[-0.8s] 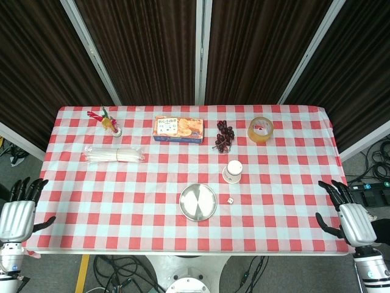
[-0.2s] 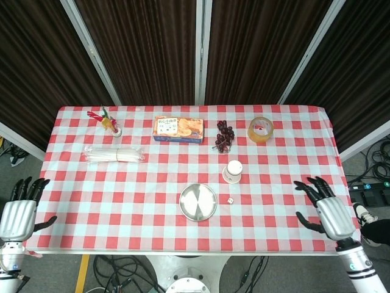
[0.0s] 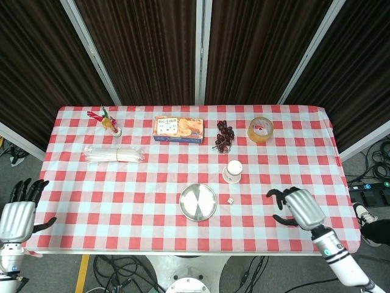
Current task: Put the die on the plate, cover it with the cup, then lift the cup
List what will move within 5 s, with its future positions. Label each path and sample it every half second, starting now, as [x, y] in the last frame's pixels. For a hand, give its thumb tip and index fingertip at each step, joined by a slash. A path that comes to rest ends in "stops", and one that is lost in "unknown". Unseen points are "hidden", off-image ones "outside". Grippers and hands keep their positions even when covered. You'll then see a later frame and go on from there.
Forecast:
small white die: [230, 201] [230, 201] [230, 201] [217, 202] [199, 205] [199, 205] [199, 206] [199, 206] [199, 206] hidden hidden
white paper cup: [232, 172] [232, 172] [232, 172] [232, 172] [232, 172] [232, 172] [232, 172] [227, 172] [212, 184] [197, 202] [196, 201]
right hand: [273, 215]/[267, 196] [242, 207]/[236, 196] [232, 203]/[227, 198] [218, 204]/[215, 200] [203, 205]/[199, 199] [228, 188]/[222, 165] [237, 179]/[231, 152] [228, 178]/[223, 159] [214, 190]/[206, 175] [199, 210]/[188, 196] [198, 209]/[187, 196]

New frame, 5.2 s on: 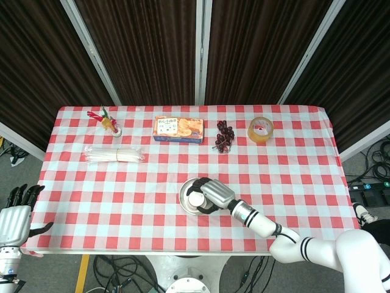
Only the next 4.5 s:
white paper cup: [196, 200] [196, 198] [197, 194] [196, 195] [196, 196] [196, 197] [196, 196] [209, 184] [231, 171] [237, 172]
right hand: [197, 208]/[187, 195] [197, 205]/[187, 192] [198, 200]/[189, 186] [198, 201]/[188, 188] [198, 203]/[188, 190] [198, 204]/[188, 192] [198, 203]/[188, 190] [210, 191]/[202, 176] [235, 178]/[228, 156] [244, 179]/[238, 148]

